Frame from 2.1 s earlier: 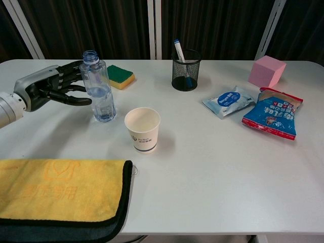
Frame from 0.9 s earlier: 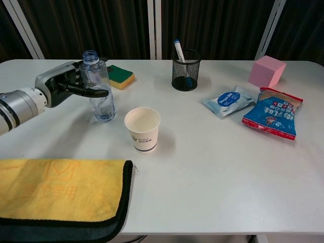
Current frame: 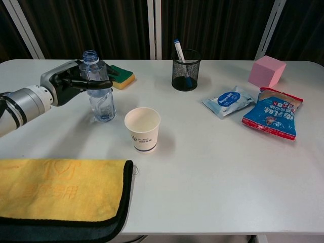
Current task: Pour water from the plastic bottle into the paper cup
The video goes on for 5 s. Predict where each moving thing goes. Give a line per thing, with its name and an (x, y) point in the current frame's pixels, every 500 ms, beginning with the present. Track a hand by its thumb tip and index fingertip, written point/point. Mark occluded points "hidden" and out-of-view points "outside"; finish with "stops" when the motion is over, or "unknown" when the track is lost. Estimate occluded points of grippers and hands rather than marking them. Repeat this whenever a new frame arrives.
clear plastic water bottle: (98, 88) (96, 91) (96, 92) (96, 92) (84, 89) (71, 91) (67, 91) (76, 93) (89, 96) (95, 97) (94, 94)
five-fingered robot hand: (112, 84)/(118, 74) (115, 82)/(118, 78) (114, 80)/(110, 77) (114, 78)/(109, 77) (108, 89)/(102, 85) (102, 97)/(96, 89) (101, 100)/(96, 91) (109, 107)/(107, 95) (119, 116)/(122, 99) (122, 119)/(127, 101) (122, 117)/(128, 99)

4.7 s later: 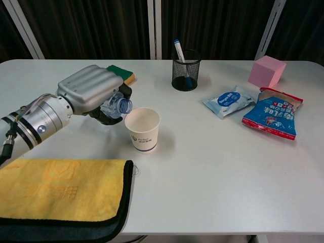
clear plastic water bottle: (95, 96) (94, 93) (93, 92) (93, 91) (93, 91) (95, 91) (96, 90) (76, 77) (51, 68) (48, 81) (52, 91)
five-fingered robot hand: (122, 118)/(127, 100) (121, 116)/(128, 98) (121, 114)/(129, 97) (121, 113)/(129, 96) (121, 113)/(128, 96) (124, 113)/(130, 95) (126, 106)/(128, 87) (107, 79)/(102, 67) (75, 55)/(65, 52) (66, 62)/(57, 62) (70, 72)/(63, 72)

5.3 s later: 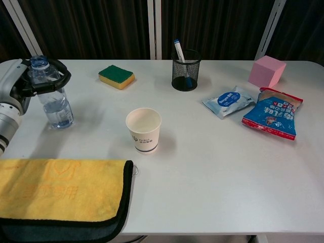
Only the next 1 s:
five-fingered robot hand: (70, 74)/(65, 73) (71, 82)/(49, 46) (54, 84)/(29, 43)

